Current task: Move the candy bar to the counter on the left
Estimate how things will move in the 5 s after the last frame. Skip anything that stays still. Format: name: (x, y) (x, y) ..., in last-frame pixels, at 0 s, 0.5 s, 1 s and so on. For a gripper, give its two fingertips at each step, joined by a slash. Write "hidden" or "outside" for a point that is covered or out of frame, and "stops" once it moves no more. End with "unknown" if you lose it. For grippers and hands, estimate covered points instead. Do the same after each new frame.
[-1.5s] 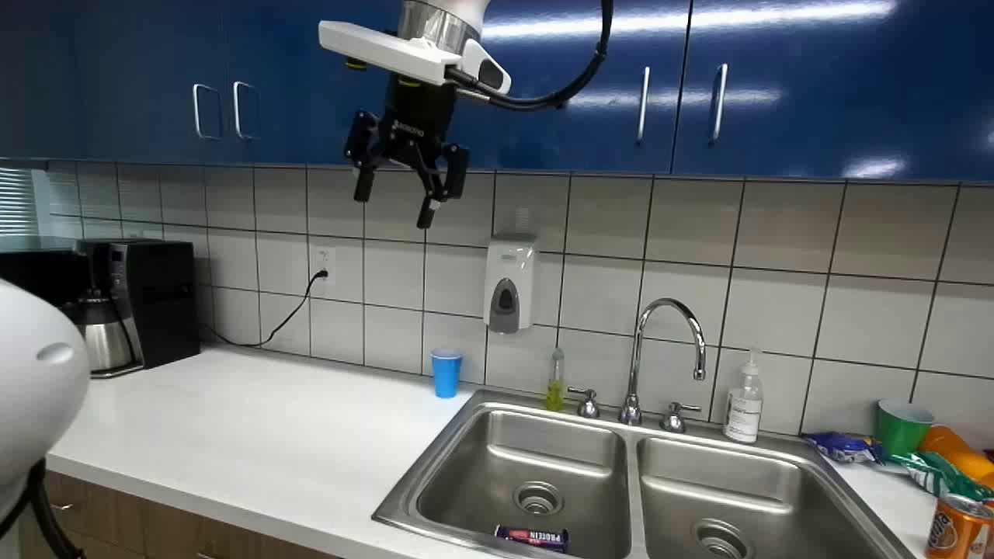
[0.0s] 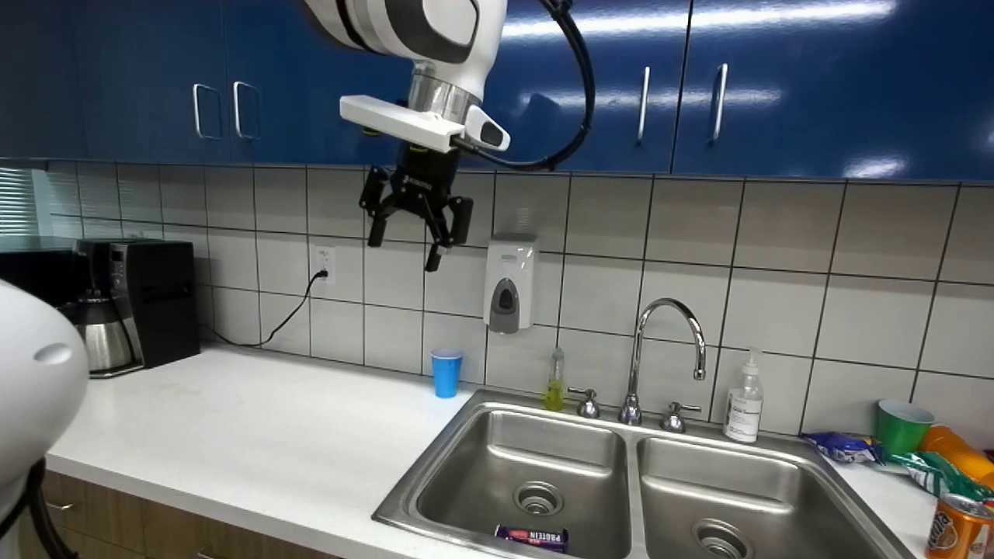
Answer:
gripper: (432, 270)/(377, 248) (454, 313)/(403, 294) (464, 349)/(416, 331) (472, 373)/(426, 356) (479, 399)/(434, 381) (478, 412)/(438, 393) (485, 416)/(453, 394) (500, 430)/(473, 407) (504, 441)/(483, 416) (506, 451)/(488, 425) (509, 466)/(492, 439)

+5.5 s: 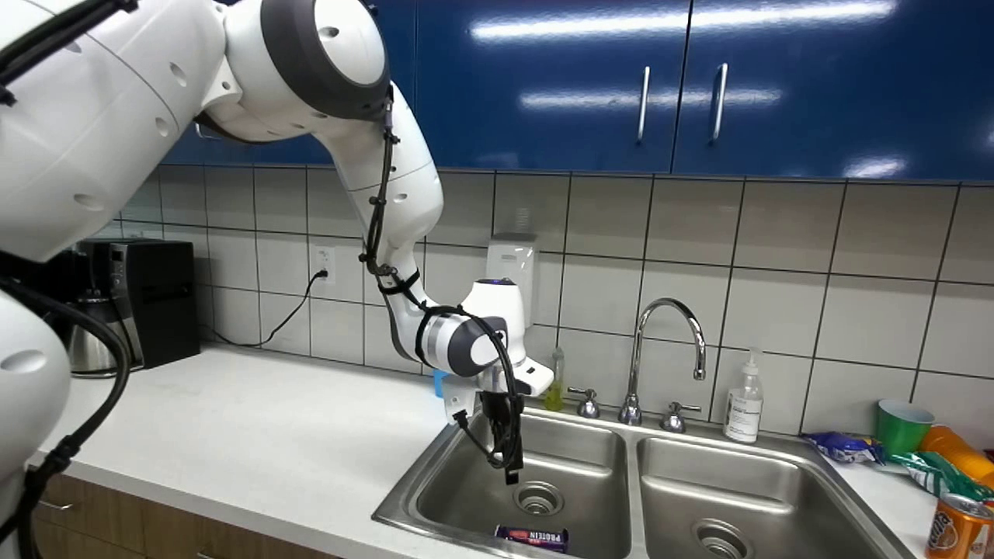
gripper: (514, 482)/(500, 453) (519, 500)/(506, 470) (522, 515)/(509, 485) (525, 528)/(513, 497) (526, 535)/(514, 504) (529, 537)/(516, 507) (529, 537)/(517, 506) (530, 543)/(518, 512) (531, 548)/(518, 517) (533, 547)/(521, 516) (538, 550)/(527, 518)

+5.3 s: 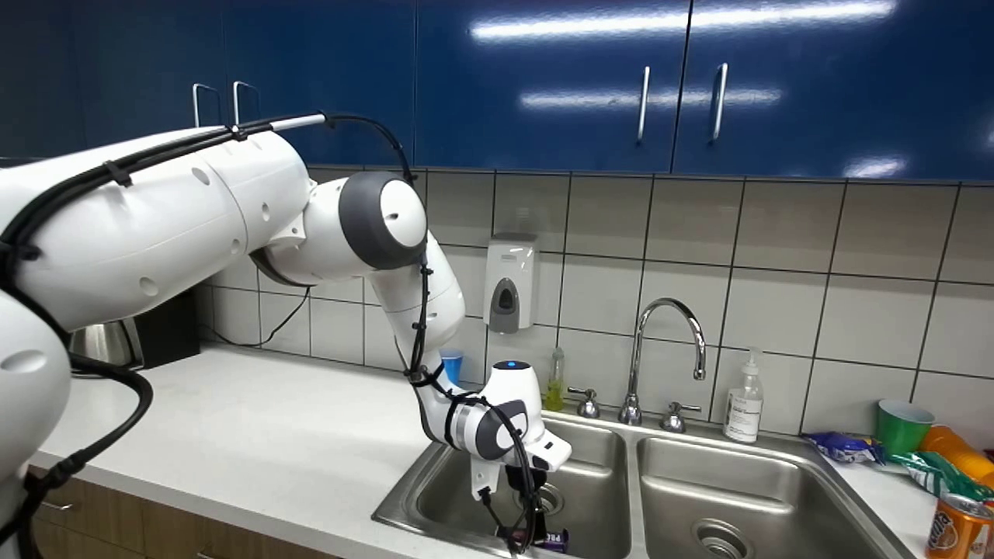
purple candy bar: (531, 537) (533, 536) (534, 536) (537, 527) (540, 518) (542, 509) (540, 498) (538, 492) (529, 486) (521, 481) (512, 479)
gripper: (542, 550)/(531, 520) (543, 546)/(538, 532) (544, 545)/(539, 532) (545, 540)/(541, 528) (548, 531)/(544, 518) (552, 516)/(548, 504) (551, 506)/(545, 494) (550, 498)/(542, 488) (541, 489)/(532, 481) (534, 486)/(524, 478) (526, 484)/(514, 477)

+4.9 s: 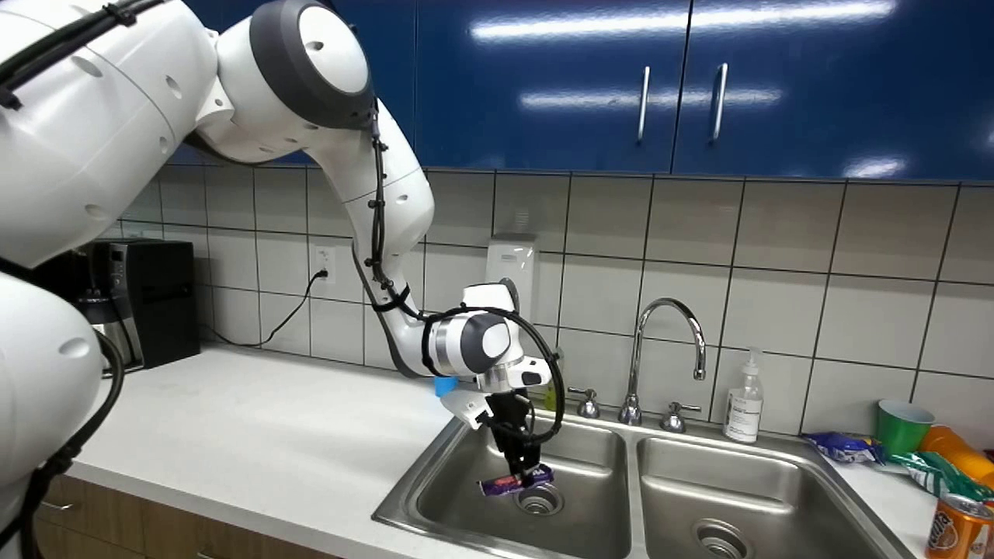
purple candy bar: (516, 480) (503, 478) (490, 473) (473, 469) (454, 466) (431, 468) (407, 472) (391, 476) (376, 481) (369, 486) (368, 491)
gripper: (530, 485)/(518, 478) (516, 481)/(503, 475) (504, 475)/(490, 471) (488, 468)/(472, 465) (469, 464)/(453, 463) (444, 466)/(427, 467) (420, 468)/(403, 470) (404, 473)/(386, 476) (389, 478)/(370, 481) (383, 481)/(361, 484) (394, 475)/(347, 483)

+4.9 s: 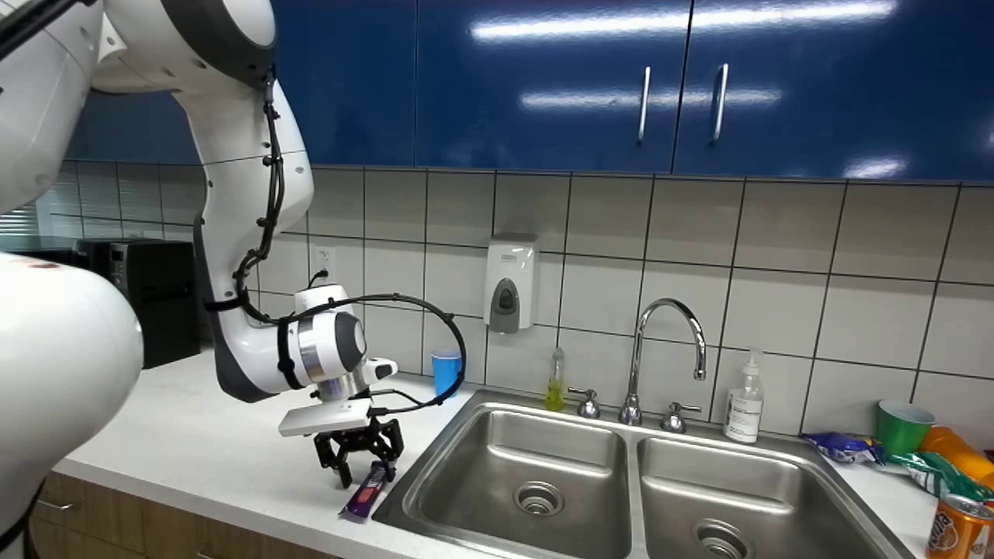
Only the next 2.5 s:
gripper: (390, 478)/(350, 485) (400, 469)/(354, 475) (415, 459)/(371, 458) (432, 448)/(395, 440) (455, 442)/(423, 429) (467, 442)/(439, 426)

